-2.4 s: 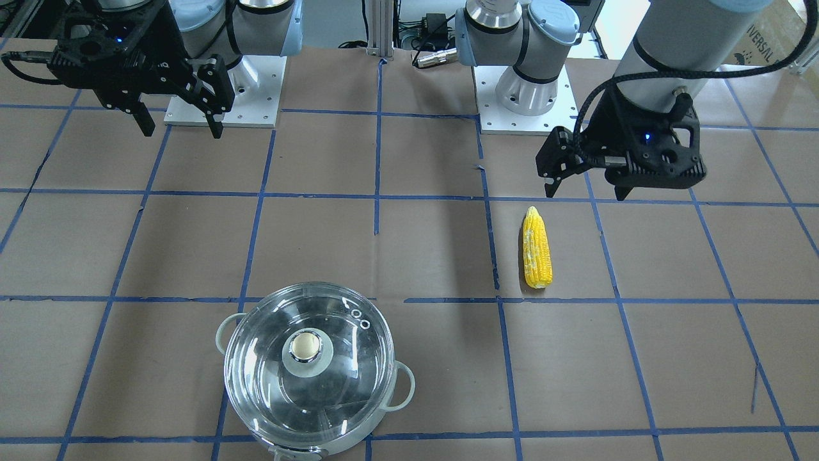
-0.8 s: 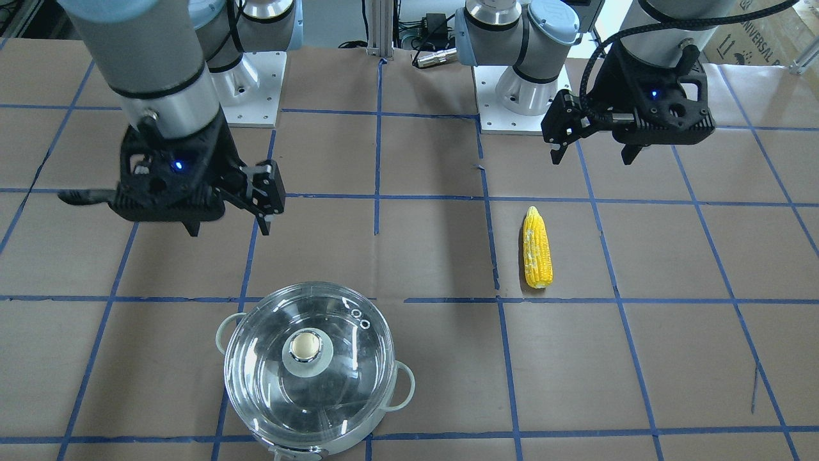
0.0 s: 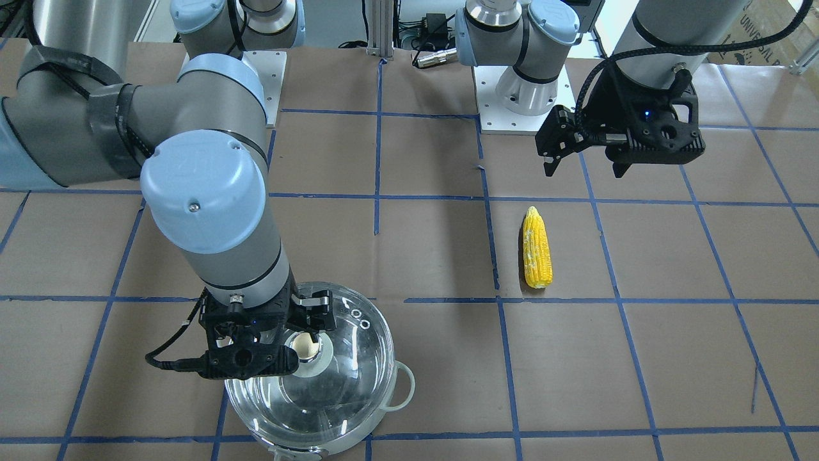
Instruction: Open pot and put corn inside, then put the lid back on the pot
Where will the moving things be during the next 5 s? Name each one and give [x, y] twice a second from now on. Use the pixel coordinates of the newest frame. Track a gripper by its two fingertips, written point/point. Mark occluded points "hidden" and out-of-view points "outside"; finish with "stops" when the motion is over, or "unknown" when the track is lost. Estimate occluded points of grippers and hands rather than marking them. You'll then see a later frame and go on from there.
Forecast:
glass pot lid: [308, 364] [308, 364] [308, 364] [308, 364] [308, 364] [284, 361] [261, 359] [238, 356] [214, 297] [191, 232] [179, 180]
yellow corn cob: [536, 248] [536, 248] [536, 248] [536, 248] [536, 248] [536, 248] [535, 248] [535, 248] [525, 252] [515, 256] [485, 275]
robot's left gripper: [612, 173]/[549, 172] [613, 179]/[550, 178] [611, 185]/[548, 185] [602, 201]/[544, 202] [581, 231]/[533, 234] [561, 252]/[518, 255] [556, 261]/[514, 261] [552, 265]/[514, 264] [544, 267]/[523, 267] [536, 272]/[523, 272] [496, 289]/[481, 290]
robot's right gripper: [314, 337]/[255, 341] [336, 338]/[282, 343] [332, 339]/[281, 345] [333, 337]/[283, 343] [328, 343]/[288, 347] [324, 345]/[291, 349] [320, 344]/[285, 348] [265, 332]/[224, 336] [183, 303]/[138, 304] [181, 222]/[138, 222] [195, 138]/[156, 137]

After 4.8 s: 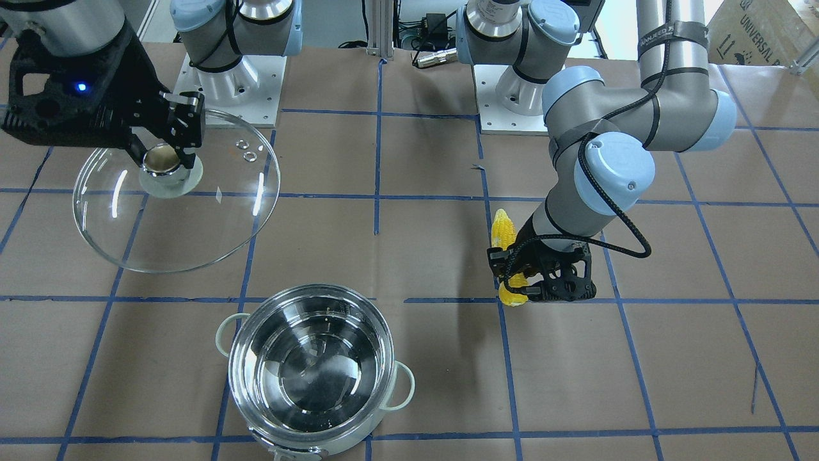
glass pot lid: [177, 191] [184, 161] [191, 132] [192, 135] [191, 142] [190, 143] [200, 161] [231, 215] [263, 269] [285, 310] [298, 337]
yellow corn cob: [508, 259] [445, 304] [382, 350] [333, 371] [313, 375] [308, 373] stops
robot's left gripper: [517, 279]/[502, 280] [448, 317]/[430, 318] [387, 353]/[368, 353] [341, 374]/[323, 374] [339, 378]/[312, 378] [365, 367]/[302, 366] [438, 321]/[376, 321] [549, 235]/[490, 237] [591, 174]/[532, 177] [592, 163]/[533, 166] [587, 182]/[528, 185]
robot's right gripper: [189, 165]/[149, 164] [202, 99]/[164, 98] [206, 95]/[169, 94] [206, 110]/[169, 109] [204, 116]/[167, 115] [204, 116]/[166, 115] [203, 120]/[165, 119] [213, 149]/[176, 148] [269, 225]/[231, 228] [304, 298]/[268, 302] [321, 326]/[286, 331]

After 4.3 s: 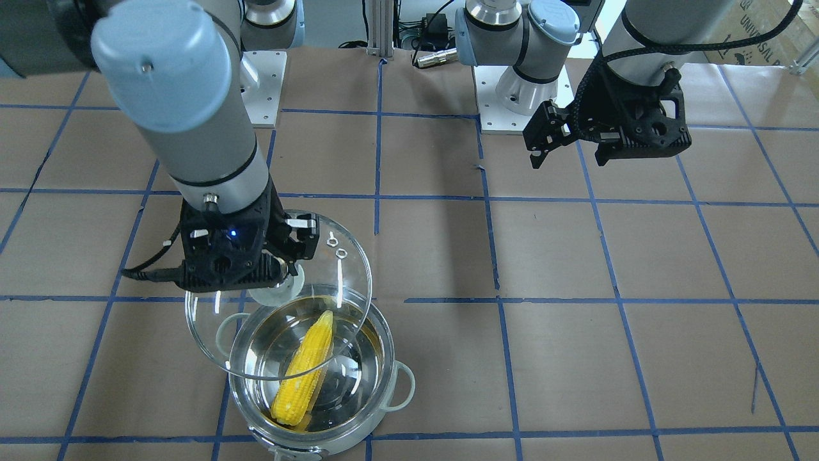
glass pot lid: [279, 296] [291, 323] [304, 351] [308, 361] stops
robot's left gripper: [594, 162]/[535, 165] [589, 173]/[529, 175] [585, 182]/[526, 184] [585, 179]/[526, 181] stops
robot's right gripper: [292, 267]/[255, 270] [317, 314]/[281, 318] [323, 336]/[288, 341] [324, 344]/[289, 349] [324, 343]/[290, 348] [325, 341]/[291, 347] [324, 340]/[291, 346] [325, 339]/[291, 345] [325, 339]/[291, 344] [329, 338]/[286, 345] [326, 343]/[272, 351]

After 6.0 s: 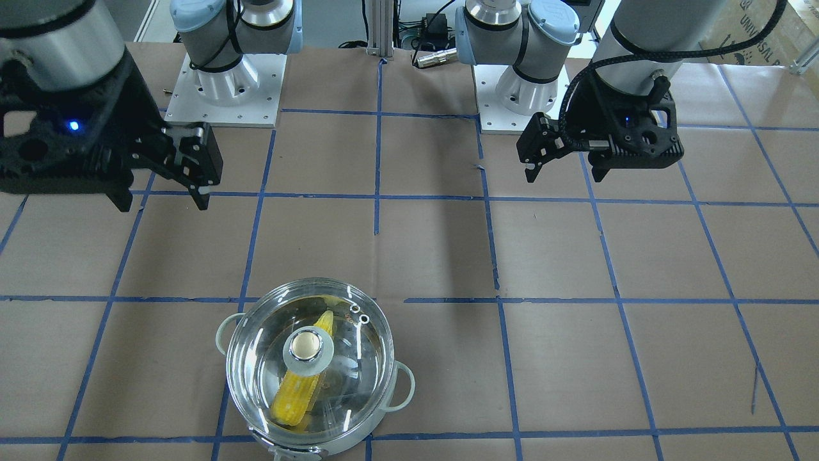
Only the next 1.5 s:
robot's right gripper: [203, 203]/[132, 205] [211, 134]/[147, 136] [219, 120]/[161, 121] [219, 116]/[162, 116]

